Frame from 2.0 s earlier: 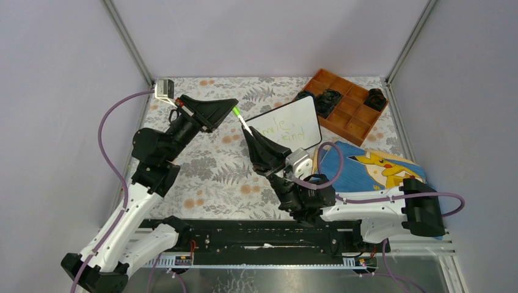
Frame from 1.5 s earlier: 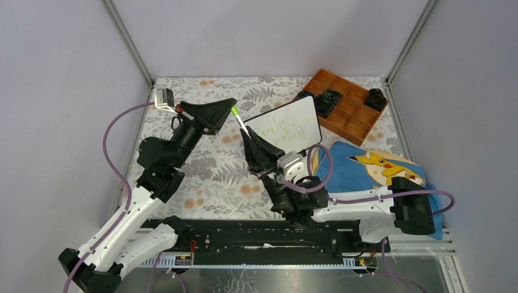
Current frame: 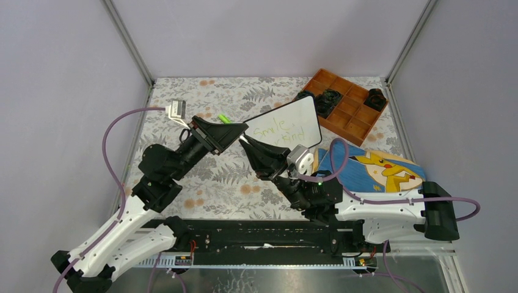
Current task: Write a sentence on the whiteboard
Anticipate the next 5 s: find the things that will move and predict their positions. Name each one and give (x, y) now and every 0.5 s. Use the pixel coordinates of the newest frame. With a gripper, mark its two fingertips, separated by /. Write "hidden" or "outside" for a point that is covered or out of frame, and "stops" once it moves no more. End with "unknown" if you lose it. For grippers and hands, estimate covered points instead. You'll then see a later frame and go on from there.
white marker with green cap: (241, 136) (237, 140) (233, 144) (232, 151) (233, 160) (237, 164) (244, 162) (248, 160) (242, 158) (234, 156) (230, 158)
robot's left gripper: (248, 125)/(248, 124) (245, 125)/(245, 125) (239, 128)/(239, 128) (239, 140)/(240, 140) (245, 149)/(246, 150) (250, 155)/(250, 156) (250, 155)/(252, 164) (253, 156)/(255, 160) (253, 155)/(253, 155) (239, 151)/(239, 151) (233, 158)/(233, 158)
robot's right gripper: (241, 138)/(243, 136) (239, 143)/(242, 141) (235, 165)/(247, 148) (257, 169)/(267, 153) (235, 188)/(243, 174) (236, 182)/(240, 178) (245, 177)/(245, 177) (246, 175)/(247, 175) (243, 179)/(251, 170) (260, 173)/(281, 161) (275, 176)/(299, 165)

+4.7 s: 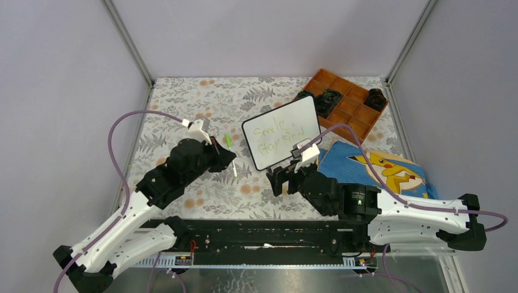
white marker with green cap: (231, 155) (227, 157) (219, 156) (222, 159) (225, 162) (228, 166) stops
robot's left gripper: (235, 155)/(235, 155) (231, 157)/(231, 157) (219, 153)/(219, 153) (225, 162)/(225, 162) (227, 163)/(227, 163) (229, 166)/(229, 166) (229, 165)/(231, 165) (229, 165)/(232, 164) (228, 164)/(234, 163) (224, 163)/(237, 160) (212, 146)/(232, 140)
robot's right gripper: (268, 173)/(290, 161) (277, 177)/(301, 167) (291, 163)/(316, 160) (296, 163)/(322, 160) (296, 165)/(321, 163) stops

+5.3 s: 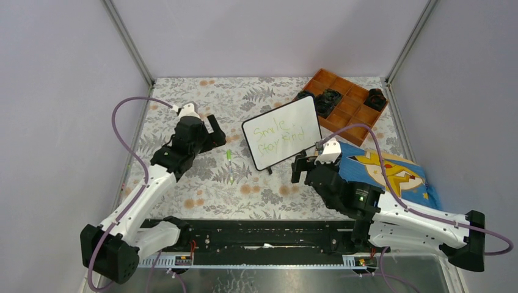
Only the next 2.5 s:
robot's left gripper: (203, 141)/(224, 134) (200, 143)/(221, 138) (194, 98)/(218, 95) (219, 94)/(246, 99) (208, 106)/(235, 105) (204, 114)/(230, 111)
robot's right gripper: (293, 164)/(318, 161) (283, 144)/(310, 141) (255, 90)/(287, 84) (319, 95)/(349, 98) (331, 113)/(360, 112) (317, 109)/(346, 105)

